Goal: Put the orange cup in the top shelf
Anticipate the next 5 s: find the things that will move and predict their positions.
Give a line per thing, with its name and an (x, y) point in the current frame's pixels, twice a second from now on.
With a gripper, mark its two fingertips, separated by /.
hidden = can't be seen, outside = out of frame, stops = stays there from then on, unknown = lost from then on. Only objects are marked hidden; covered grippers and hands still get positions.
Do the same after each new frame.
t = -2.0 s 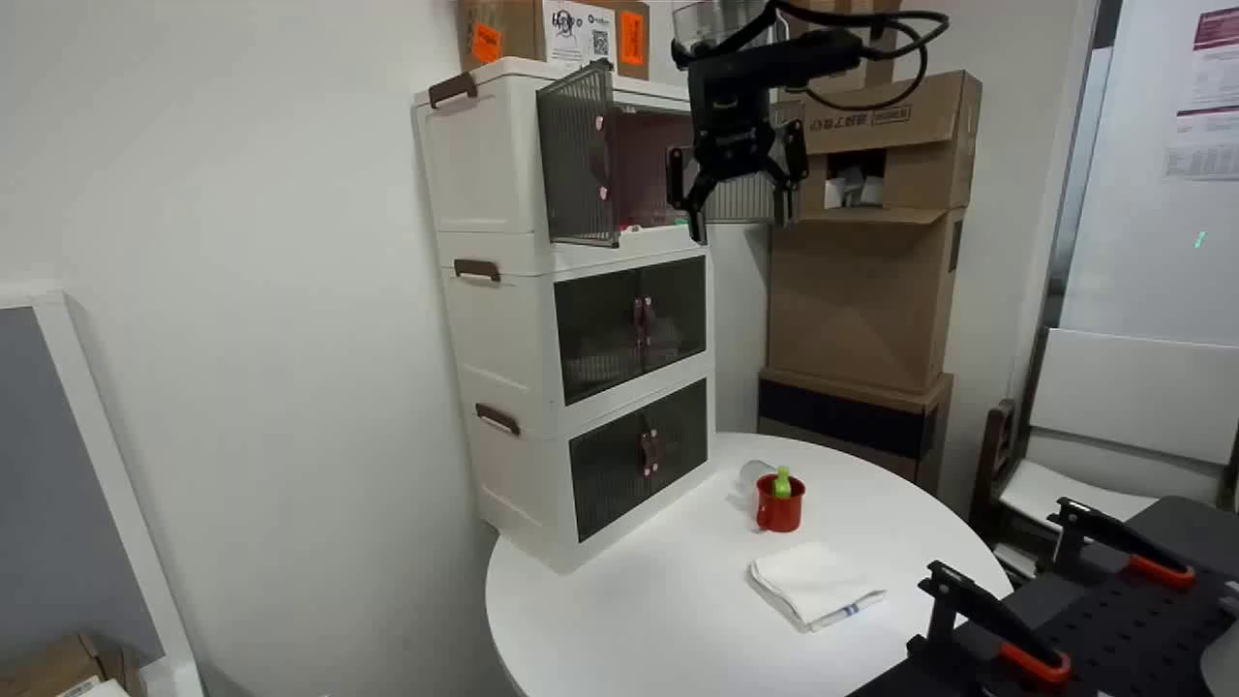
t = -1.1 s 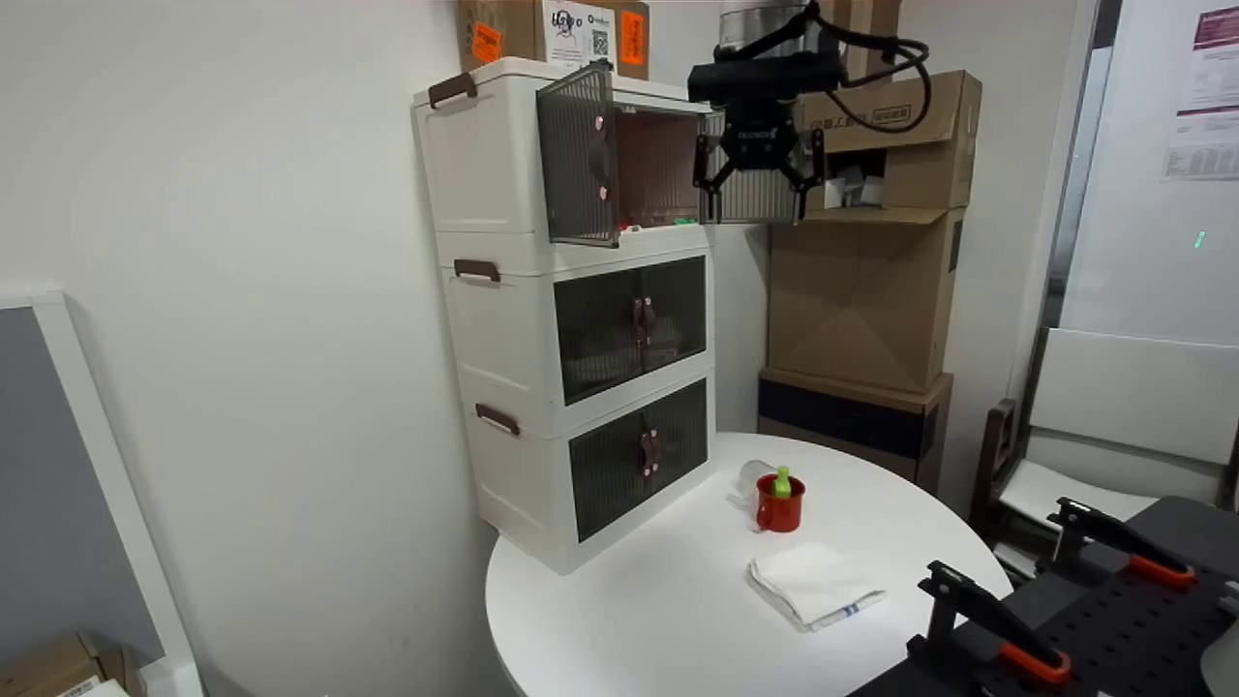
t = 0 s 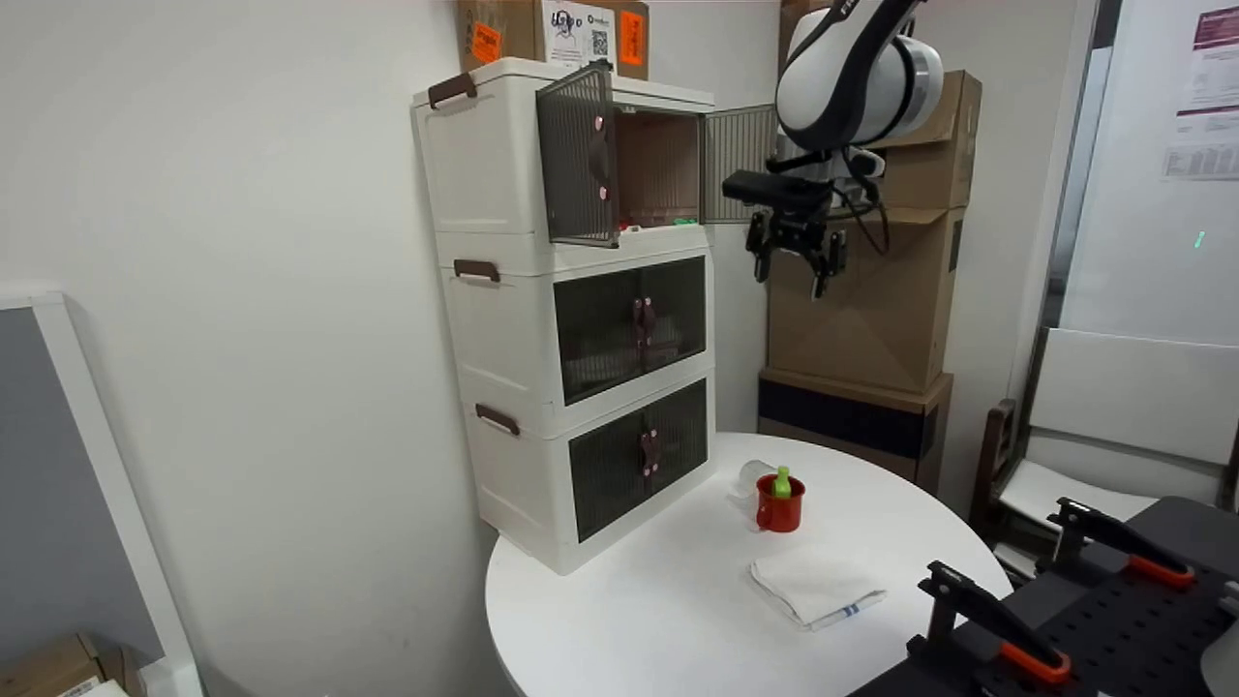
gripper: (811, 299)/(762, 281) (845, 354)/(794, 338) (861, 392)/(809, 376) (852, 404)/(799, 390) (850, 410)/(798, 396) (828, 434)/(777, 422) (819, 453)/(772, 440) (816, 480)/(770, 467) (808, 491)/(763, 480) (814, 506)/(769, 497) (792, 510)/(770, 506)

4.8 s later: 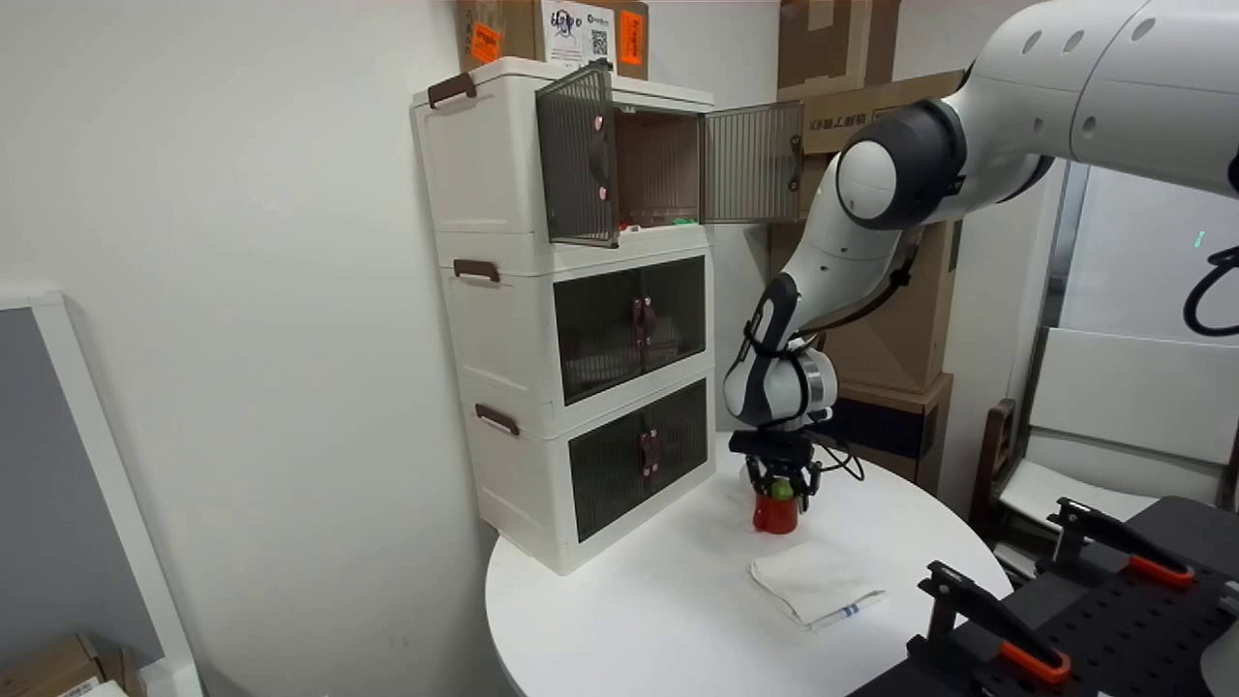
orange-red cup: (776, 505) (756, 503) (736, 500) (724, 450) (725, 395) (730, 323) (716, 263) (704, 241) (688, 228) (680, 206) (669, 192)
green pear-shaped toy: (782, 492) (759, 489) (732, 480) (717, 428) (718, 371) (724, 297) (712, 236) (699, 212) (685, 198) (679, 176) (667, 163)
gripper: (803, 509)/(770, 503) (779, 507)/(772, 505) (761, 497)/(757, 497) (729, 447)/(726, 446) (756, 391)/(752, 391) (756, 317)/(752, 317) (744, 247)/(741, 246) (730, 239)/(726, 238) (712, 228)/(709, 227) (705, 205)/(702, 204) (693, 182)/(690, 181)

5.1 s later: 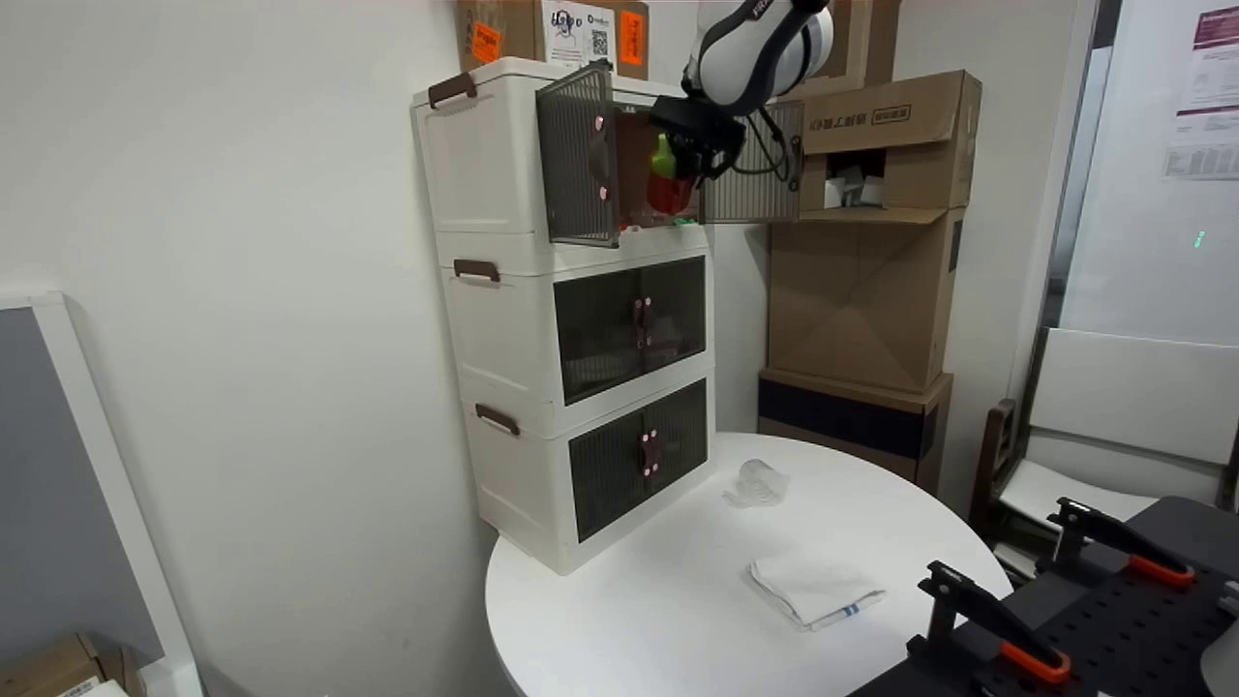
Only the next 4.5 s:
orange-red cup: (668, 192) (657, 206) (649, 211) (641, 215) stops
green pear-shaped toy: (666, 163) (655, 179) (647, 186) (639, 193) (632, 197) stops
gripper: (692, 187)/(689, 186) (681, 203)/(678, 202) (669, 207)/(666, 205) (653, 221)/(651, 220) (658, 231)/(643, 221) (663, 222)/(630, 199) (680, 206)/(645, 182) (743, 192)/(696, 175) (808, 267)/(747, 260) (859, 268)/(798, 278)

